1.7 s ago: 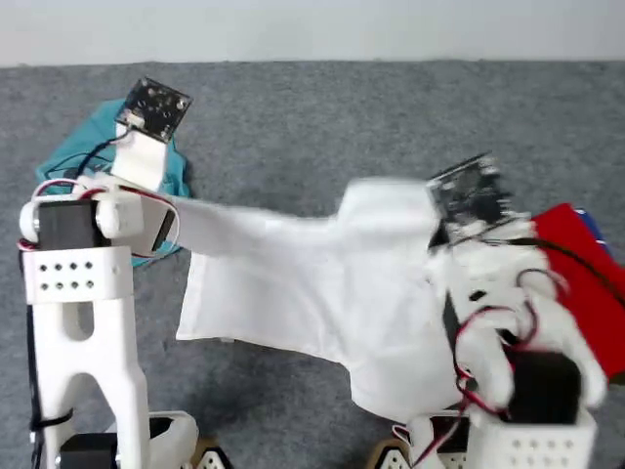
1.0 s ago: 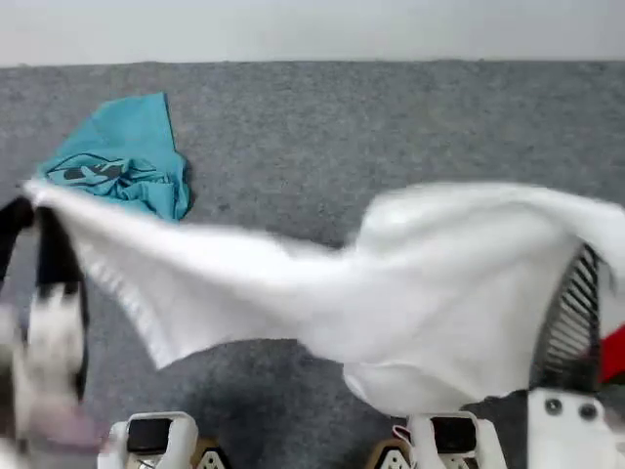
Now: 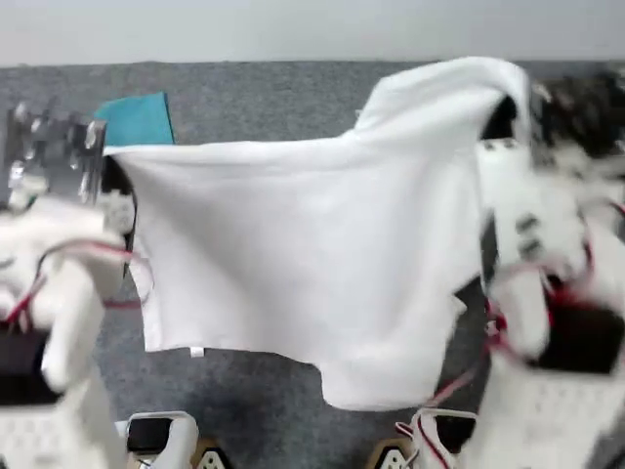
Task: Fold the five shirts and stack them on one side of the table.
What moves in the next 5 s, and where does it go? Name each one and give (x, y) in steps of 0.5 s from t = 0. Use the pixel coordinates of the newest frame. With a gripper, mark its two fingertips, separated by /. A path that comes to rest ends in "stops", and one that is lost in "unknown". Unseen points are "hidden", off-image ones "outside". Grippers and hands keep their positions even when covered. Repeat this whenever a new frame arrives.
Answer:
white printed T-shirt: (317, 234) (311, 245) (306, 258) (306, 281) (307, 296) (308, 301) (307, 296) (306, 287) (298, 268) (329, 264) (330, 256)
left gripper: (101, 159)/(109, 159) (133, 159)/(141, 159) (161, 164)/(167, 165) (163, 217)/(170, 218) (168, 258)/(175, 259) (171, 290)/(178, 291) (153, 261)/(161, 263) (122, 190)/(132, 194) (109, 160)/(120, 163) (36, 156)/(50, 161) (34, 154)/(47, 159)
right gripper: (507, 98)/(522, 96) (451, 112)/(462, 110) (405, 132)/(413, 130) (409, 194)/(417, 192) (414, 259)/(422, 258) (418, 308)/(426, 306) (430, 283)/(440, 280) (448, 217)/(462, 212) (436, 137)/(448, 132) (530, 179)/(558, 169) (533, 174)/(562, 164)

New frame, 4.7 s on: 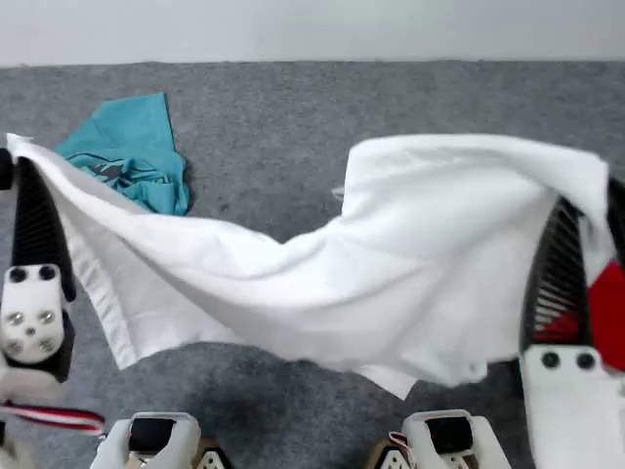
white printed T-shirt: (342, 262) (323, 253) (303, 244) (284, 234) (276, 234) (276, 243) (276, 253) (274, 260) stops
left gripper: (7, 154)/(21, 160) (52, 154)/(64, 159) (97, 154)/(107, 157) (143, 153)/(150, 155) (151, 153)/(159, 155) (163, 161)/(170, 162) (148, 165)/(155, 166) (146, 180)/(153, 181) (150, 192)/(157, 193) stops
right gripper: (567, 195)/(602, 184) (511, 159)/(536, 150) (454, 122)/(471, 117) (397, 86)/(405, 83) (374, 83)/(382, 80) (374, 99)/(391, 93) (387, 113)/(416, 106) (374, 156)/(405, 149) (342, 216)/(370, 208) (391, 242)/(403, 241) (413, 211)/(430, 211)

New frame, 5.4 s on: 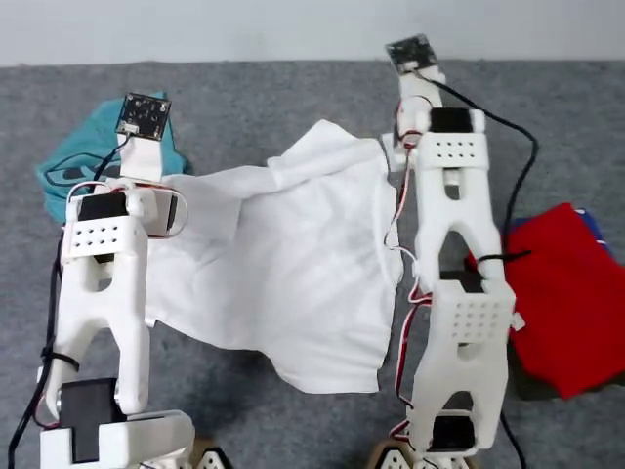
white printed T-shirt: (277, 260) (277, 260) (276, 260) (276, 258) (274, 280) (276, 288) stops
right gripper: (402, 158)/(432, 154) (369, 163)/(392, 156) (353, 156)/(361, 153) (359, 125)/(367, 122) (383, 256)/(391, 255) (390, 289)/(407, 287) (383, 234)/(412, 226) (372, 231)/(400, 221) (369, 223)/(396, 213) (366, 217)/(390, 209) (360, 222)/(375, 216)

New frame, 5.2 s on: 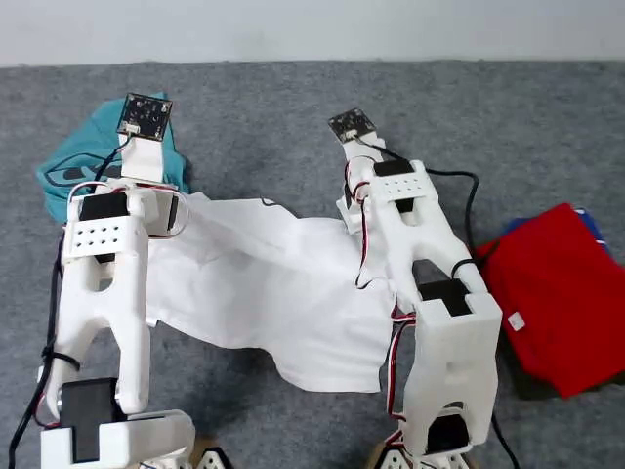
white printed T-shirt: (275, 286) (275, 286) (276, 276) (273, 247) (274, 226) (288, 220) (305, 222) (301, 223) (299, 222) (295, 248) (291, 274)
left gripper: (152, 192)/(159, 193) (152, 192)/(159, 193) (143, 173)/(150, 174) (116, 130)/(123, 131) (97, 110)/(105, 112) (87, 109)/(97, 113) (81, 124)/(92, 127) (123, 123)/(132, 125) (154, 127)/(162, 129) (149, 159)/(156, 161) (144, 191)/(150, 193)
right gripper: (357, 224)/(369, 219) (357, 218)/(366, 215) (367, 178)/(375, 175) (383, 108)/(393, 105) (406, 61)/(419, 57) (452, 65)/(465, 62) (472, 73)/(485, 70) (419, 37)/(430, 35) (387, 35)/(396, 33) (392, 117)/(401, 114) (396, 198)/(405, 195)

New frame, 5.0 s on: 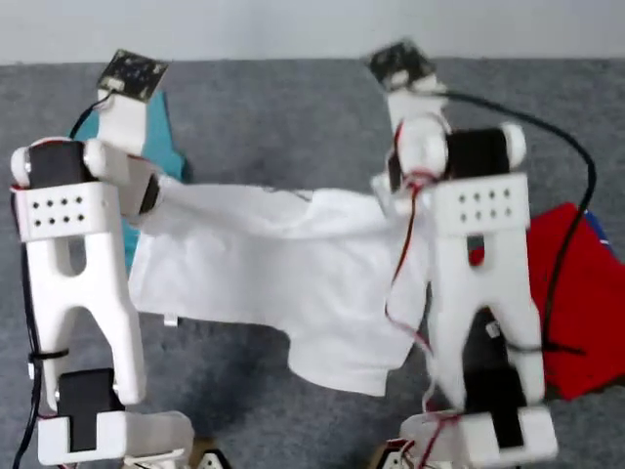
white printed T-shirt: (291, 274) (287, 281) (287, 286) (288, 287) (289, 287) (290, 287) (290, 287) (294, 287) (302, 286) stops
left gripper: (144, 191)/(150, 193) (141, 217)/(147, 219) (146, 256)/(153, 257) (134, 258)/(147, 260) (121, 260)/(141, 264) (114, 262)/(137, 266) (114, 262)/(138, 266) (114, 262)/(138, 266) (114, 250)/(138, 253) (117, 230)/(144, 230) (127, 223)/(155, 221)
right gripper: (396, 198)/(405, 195) (400, 278)/(408, 276) (388, 302)/(395, 299) (408, 286)/(423, 283) (427, 270)/(450, 267) (425, 253)/(452, 249) (398, 248)/(420, 243) (400, 252)/(413, 249) (422, 243)/(431, 242) (429, 239)/(437, 238) (430, 240)/(438, 239)

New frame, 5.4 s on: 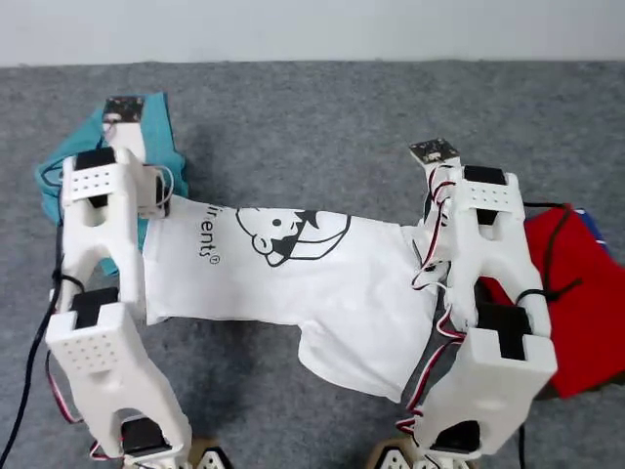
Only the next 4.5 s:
left gripper: (135, 217)/(163, 214) (164, 212)/(174, 211) (147, 211)/(158, 210) (108, 198)/(137, 193) (125, 243)/(151, 242) (173, 320)/(198, 327) stops
right gripper: (431, 241)/(438, 240) (431, 241)/(438, 240) (431, 241)/(438, 240) (405, 264)/(415, 261) (341, 331)/(353, 324) (348, 366)/(365, 352) (347, 386)/(369, 368) (355, 395)/(372, 381) (357, 383)/(365, 375) (356, 359)/(362, 354)

